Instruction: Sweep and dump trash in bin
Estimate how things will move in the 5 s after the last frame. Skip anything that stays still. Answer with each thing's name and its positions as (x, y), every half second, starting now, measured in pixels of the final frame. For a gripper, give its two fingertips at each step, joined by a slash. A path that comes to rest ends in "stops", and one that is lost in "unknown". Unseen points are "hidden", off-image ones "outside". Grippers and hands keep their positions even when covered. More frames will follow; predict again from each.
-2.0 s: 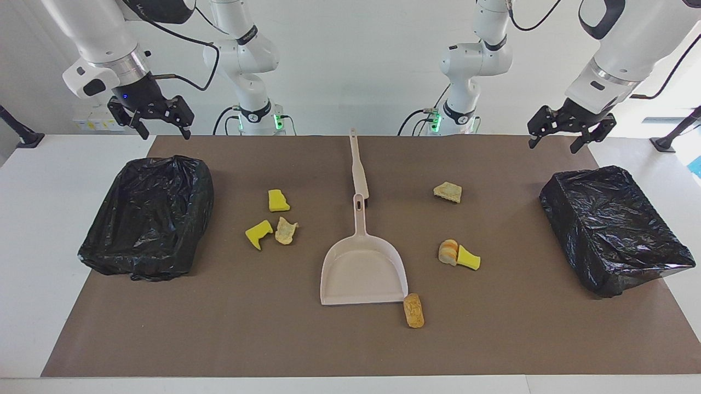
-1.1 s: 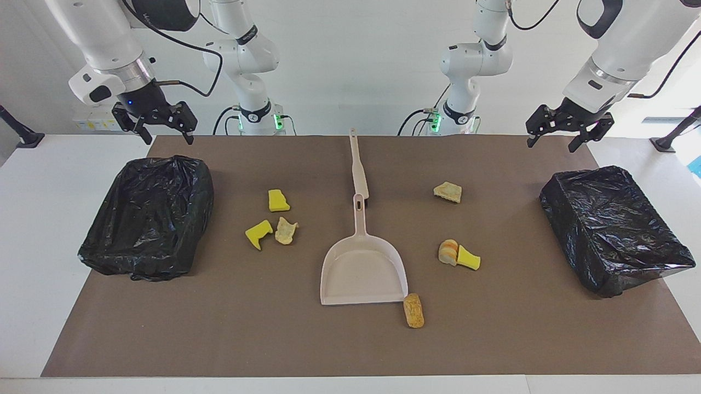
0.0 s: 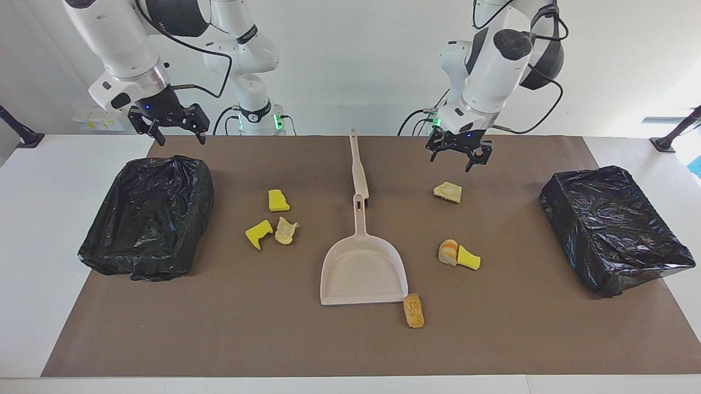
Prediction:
robot's left gripper: (436, 160)/(468, 169) (387, 162)/(416, 169) (352, 153)/(378, 158) (343, 148)/(368, 153) (348, 151)/(360, 153) (351, 152)/(358, 153) stops
robot's right gripper: (164, 143)/(202, 142) (167, 145)/(204, 143) (169, 144)/(205, 141) (178, 150)/(214, 146) (199, 176)/(234, 170) (214, 188)/(249, 182) (229, 192)/(266, 190) (255, 200)/(291, 199) stops

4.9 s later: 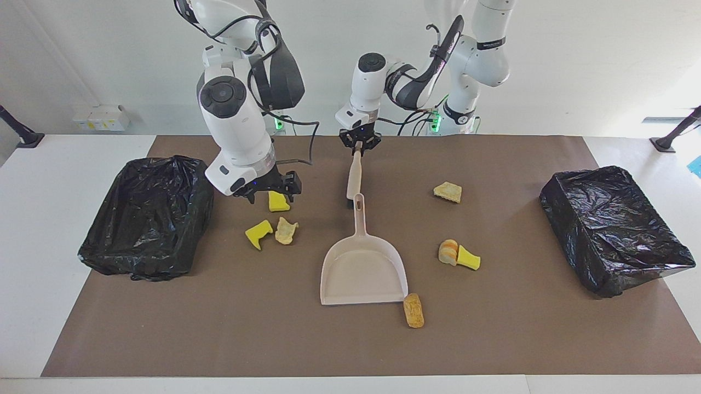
beige dustpan: (363, 264) (363, 264) (363, 264) (363, 264) (363, 264) (363, 264) (374, 268) (352, 244) (340, 225) (344, 217) (345, 215)
beige hand brush with black bristles: (355, 174) (368, 177) (408, 191) (455, 226) (458, 267) (455, 283) (443, 286) (429, 286) (429, 280) (452, 256) (466, 253)
oblong orange-brown bread piece: (413, 311) (413, 311) (413, 311) (413, 311) (413, 311) (413, 311) (416, 312) (415, 311) (421, 312) (438, 301) (444, 298)
robot's left gripper: (351, 154)/(360, 155) (362, 155)/(369, 156) (395, 163)/(402, 162) (445, 193)/(453, 193) (451, 229)/(460, 230) (446, 246)/(455, 247) (439, 248)/(448, 249) (432, 250)/(441, 252) (436, 249)/(445, 253) (468, 220)/(476, 224) (480, 223)/(489, 227)
robot's right gripper: (254, 201)/(290, 200) (254, 201)/(290, 200) (273, 202)/(308, 201) (319, 212)/(352, 212) (346, 219)/(376, 219) (352, 216)/(366, 215) (352, 218)/(362, 216) (307, 211)/(315, 204) (283, 217)/(286, 208) (288, 217)/(289, 208) (291, 215)/(292, 206)

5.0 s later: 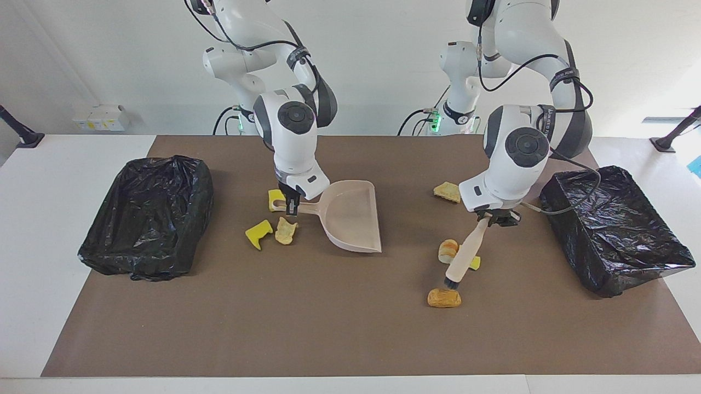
beige hand brush with black bristles: (468, 251) (451, 282) (464, 268) (476, 236) (502, 257) (469, 261) (432, 253) (388, 224) (394, 208) (435, 194) (456, 183)
oblong orange-brown bread piece: (444, 298) (444, 298) (444, 293) (439, 276) (440, 276) (430, 270) (406, 258) (351, 230) (334, 220) stops
striped croissant piece: (448, 252) (448, 252) (448, 252) (448, 252) (448, 252) (443, 248) (425, 238) (385, 213) (375, 207) stops
yellow sponge scrap: (468, 259) (468, 259) (468, 258) (473, 252) (472, 248) (462, 243) (441, 231) (404, 208) (398, 207) stops
robot's left gripper: (480, 220)/(489, 225) (461, 252)/(469, 256) (472, 236)/(480, 240) (492, 202)/(500, 206) (511, 226)/(520, 230) (486, 238)/(494, 242) (446, 229)/(453, 234) (403, 199)/(409, 203) (396, 182)/(403, 185) (437, 163)/(445, 165) (447, 153)/(454, 150)

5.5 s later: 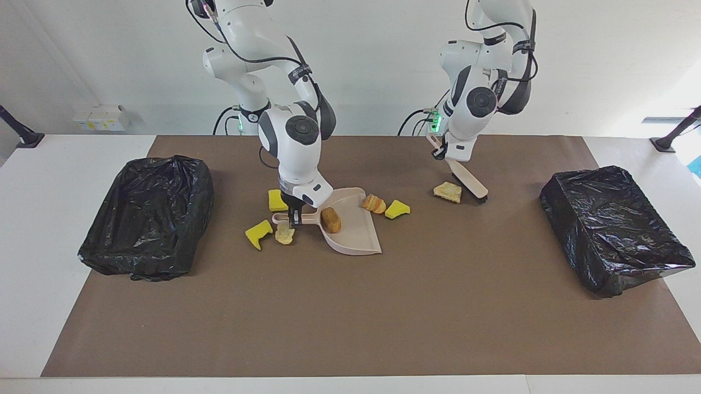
beige dustpan: (344, 221) (344, 221) (344, 221) (344, 221) (344, 221) (343, 221) (343, 221) (343, 221) (343, 221) (342, 223) (327, 227)
beige hand brush with black bristles: (463, 176) (424, 185) (384, 190) (363, 193) (354, 200) (387, 201) (380, 194) (364, 185) (367, 188) (391, 188) (385, 169)
oblong orange-brown bread piece: (331, 220) (331, 220) (331, 220) (331, 222) (333, 231) (332, 231) (333, 232) (334, 234) (338, 238) (338, 240) (317, 245)
striped croissant piece: (373, 204) (373, 204) (353, 204) (343, 206) (336, 213) (337, 213) (336, 214) (335, 215) (332, 220) (333, 220) (319, 223)
yellow sponge scrap: (396, 209) (396, 209) (362, 213) (352, 218) (349, 223) (350, 222) (350, 222) (350, 222) (349, 223) (350, 224) (334, 229)
tan bread wedge: (448, 193) (410, 198) (374, 202) (362, 202) (361, 202) (366, 201) (358, 201) (348, 201) (342, 204) (345, 205) (335, 208)
robot's left gripper: (440, 158)/(446, 154) (405, 166)/(411, 163) (366, 170)/(373, 169) (343, 171)/(350, 171) (333, 178)/(340, 178) (367, 183)/(374, 182) (381, 168)/(388, 167) (356, 161)/(363, 161) (354, 166)/(361, 165) (380, 164)/(387, 163) (375, 146)/(382, 146)
robot's right gripper: (293, 228)/(292, 219) (293, 228)/(292, 219) (293, 228)/(292, 219) (293, 228)/(292, 219) (293, 228)/(292, 219) (292, 227)/(291, 219) (292, 227)/(291, 219) (292, 227)/(291, 219) (292, 227)/(291, 219) (292, 227)/(292, 218) (271, 226)/(273, 217)

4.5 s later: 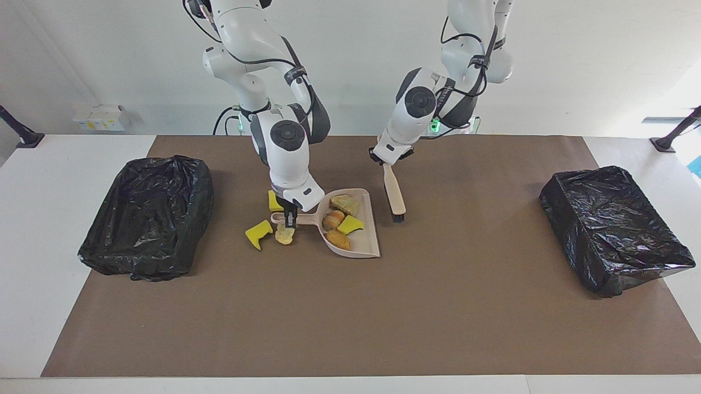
beige dustpan: (342, 223) (326, 227) (240, 219) (158, 208) (115, 190) (108, 190) (109, 188) (112, 178) (148, 162) (229, 198) (304, 235)
beige hand brush with black bristles: (392, 188) (385, 168) (378, 165) (373, 163) stops
oblong orange-brown bread piece: (338, 240) (316, 245) (223, 236) (135, 223) (95, 205) (123, 217) (169, 224) (174, 221) stops
striped croissant piece: (333, 220) (318, 223) (235, 212) (156, 198) (113, 181) (128, 188) (180, 194) stops
yellow sponge scrap: (350, 224) (334, 230) (245, 222) (162, 210) (121, 193) (136, 201) (159, 213) (159, 219) stops
tan bread wedge: (345, 205) (334, 208) (257, 200) (182, 189) (140, 174) (145, 179) (152, 199) (158, 195) (162, 190) stops
robot's left gripper: (380, 164)/(387, 163) (375, 146)/(382, 145) (361, 142)/(368, 141) (363, 144)/(369, 144) (361, 148)/(379, 146) (379, 163)/(404, 157) (425, 178)/(454, 177) (479, 179)/(511, 182) (509, 164)/(545, 167) (518, 153)/(556, 155) (526, 152)/(563, 154)
robot's right gripper: (291, 227)/(292, 218) (269, 226)/(272, 217) (194, 211)/(201, 202) (101, 186)/(110, 177) (40, 164)/(49, 155) (33, 170)/(39, 160) (34, 173)/(39, 162) (33, 149)/(39, 138) (81, 118)/(91, 110) (187, 146)/(200, 141) (294, 175)/(305, 174)

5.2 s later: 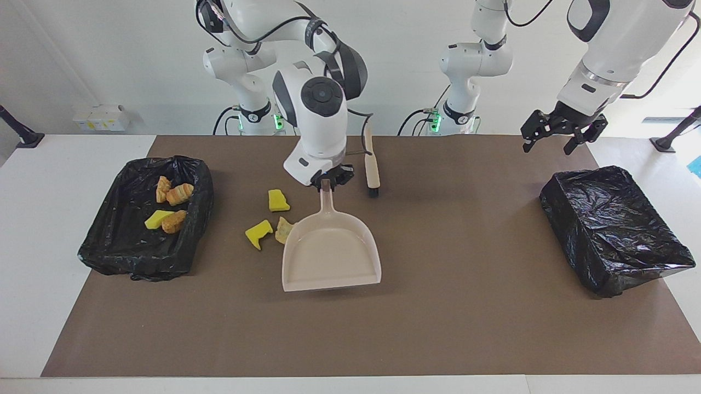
beige dustpan: (331, 248) (384, 263) (391, 261) stops
beige hand brush with black bristles: (371, 165) (371, 165) (371, 165) (371, 165) (371, 165) (371, 165) (371, 165) (371, 165) (367, 165) (347, 169) (311, 178)
robot's left gripper: (528, 150)/(565, 151) (528, 152)/(567, 154) (528, 153)/(566, 155) (529, 154)/(568, 156) (529, 154)/(568, 156) (530, 154)/(568, 155) (529, 153)/(567, 154) (540, 151)/(578, 153) (539, 151)/(577, 153) (538, 151)/(576, 153) (493, 172)/(529, 177)
robot's right gripper: (318, 189)/(330, 188) (377, 210)/(388, 210) (383, 212)/(393, 212) (379, 213)/(393, 212) (361, 187)/(393, 187) (350, 141)/(380, 140) (354, 141)/(380, 139) (356, 140)/(380, 140) (364, 143)/(371, 143) (354, 139)/(361, 140) (297, 158)/(305, 159)

